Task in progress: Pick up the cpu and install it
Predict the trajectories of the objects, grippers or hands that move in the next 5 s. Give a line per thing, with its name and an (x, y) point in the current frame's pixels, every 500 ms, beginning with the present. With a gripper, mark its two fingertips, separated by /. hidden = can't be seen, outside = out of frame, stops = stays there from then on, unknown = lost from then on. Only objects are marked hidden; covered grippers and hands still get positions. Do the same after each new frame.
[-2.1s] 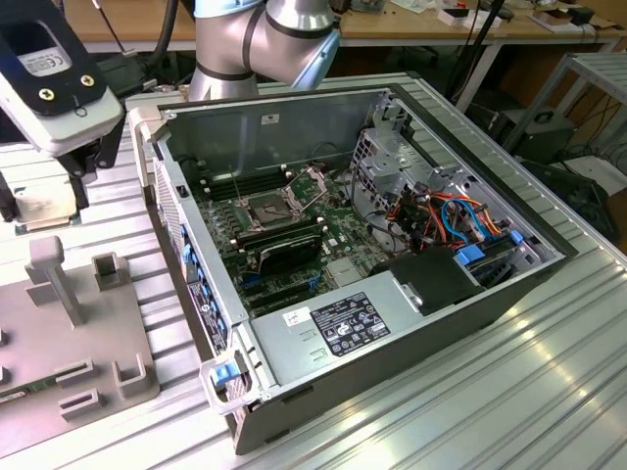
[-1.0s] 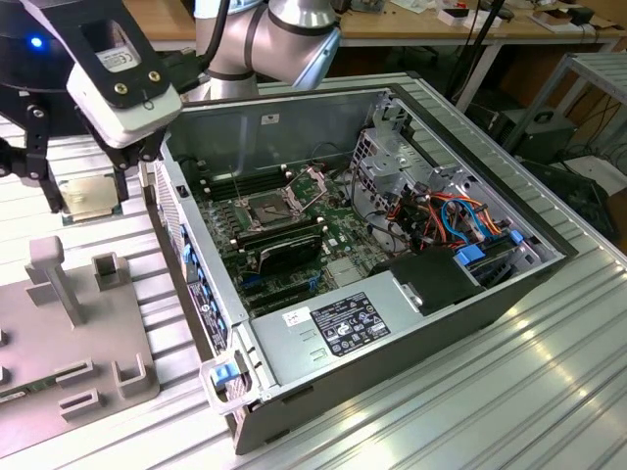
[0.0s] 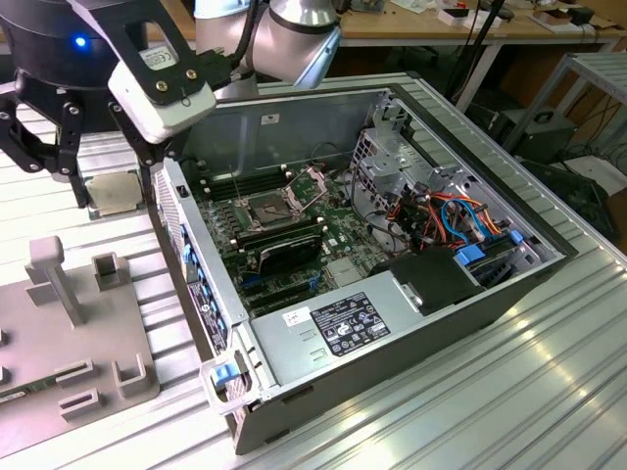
silver and green CPU chip: (115, 194) (129, 191) (140, 189) (150, 187) (161, 185) (168, 184) (169, 184) (172, 183) (201, 178) (246, 170) (253, 169)
gripper: (142, 193)/(87, 202) (155, 191)/(101, 199) (165, 189)/(112, 197) (174, 187)/(122, 195) (186, 185)/(135, 192) (193, 184)/(143, 191) (193, 184)/(144, 191) (197, 183)/(147, 190) (233, 176)/(188, 182) (262, 170)/(220, 176) (273, 168)/(231, 174)

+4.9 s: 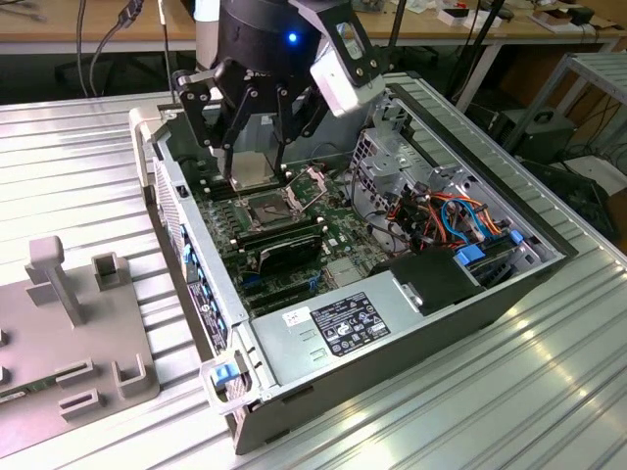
silver and green CPU chip: (251, 169) (261, 168) (271, 166) (282, 164) (290, 163) (299, 161) (307, 160) (318, 158) (329, 156) (337, 155) (342, 154)
gripper: (271, 168)/(229, 174) (281, 166)/(240, 172) (291, 164)/(252, 170) (299, 163)/(260, 168) (308, 161)/(270, 166) (315, 160)/(278, 165) (322, 158)/(286, 163) (332, 157)/(297, 161) (341, 155)/(306, 160) (349, 154)/(315, 158) (355, 152)/(322, 157)

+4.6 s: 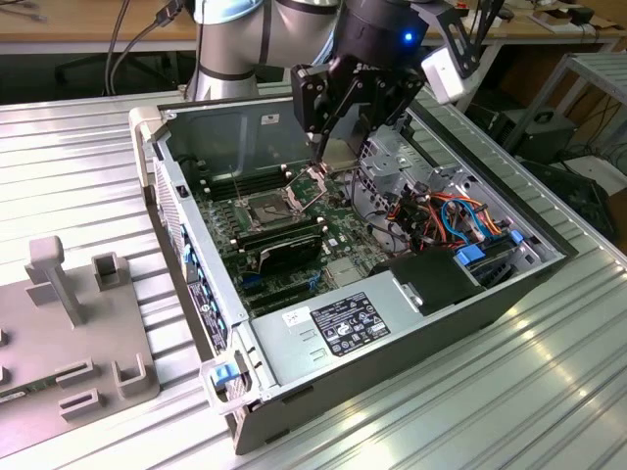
silver and green CPU chip: (339, 155) (343, 154) (347, 154) (351, 153) (355, 153) (359, 154) (360, 157) (358, 162) (355, 168) (352, 173) (350, 176)
gripper: (350, 153)/(316, 158) (357, 152)/(323, 157) (357, 152)/(324, 157) (361, 152)/(328, 156) (369, 150)/(336, 155) (374, 151)/(343, 156) (372, 158)/(340, 162) (369, 164)/(338, 168) (367, 169)/(336, 174) (363, 173)/(333, 178) (360, 175)/(329, 180)

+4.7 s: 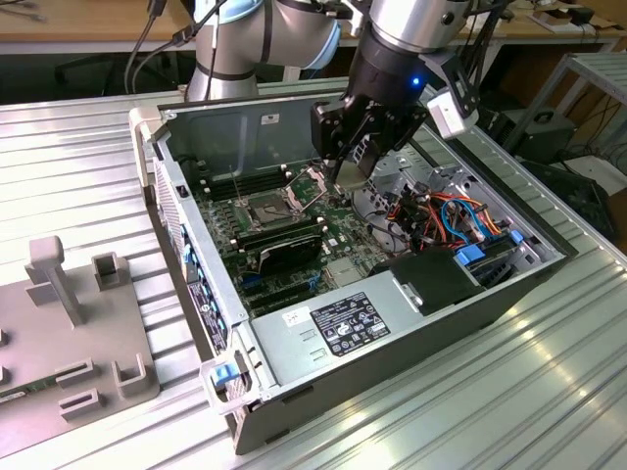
silver and green CPU chip: (351, 175) (349, 177) (347, 178) (345, 180) (343, 181) (341, 182) (340, 183) (338, 184) (336, 185) (333, 184) (330, 183)
gripper: (362, 174)/(331, 179) (358, 176)/(328, 181) (356, 178)/(325, 183) (355, 178)/(325, 183) (354, 178)/(323, 183) (351, 178)/(321, 183) (349, 178)/(319, 183) (349, 179)/(319, 184) (347, 182)/(317, 187) (343, 182)/(314, 187) (339, 182)/(310, 187)

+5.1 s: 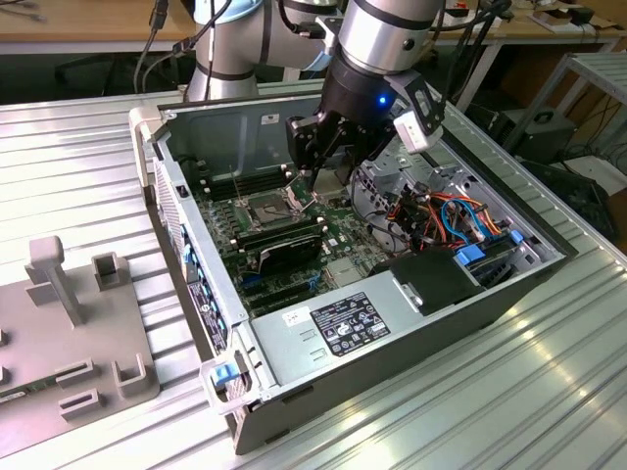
silver and green CPU chip: (329, 183) (325, 182) (321, 180) (317, 179) (313, 177) (309, 177) (305, 178) (300, 178) (296, 178) (290, 177) (284, 176)
gripper: (339, 182)/(309, 187) (339, 182)/(309, 187) (336, 180)/(306, 185) (332, 181)/(302, 186) (326, 177)/(297, 181) (318, 170)/(290, 174) (314, 172)/(286, 176) (311, 178)/(284, 182) (308, 178)/(280, 182) (302, 178)/(274, 182) (297, 176)/(269, 180)

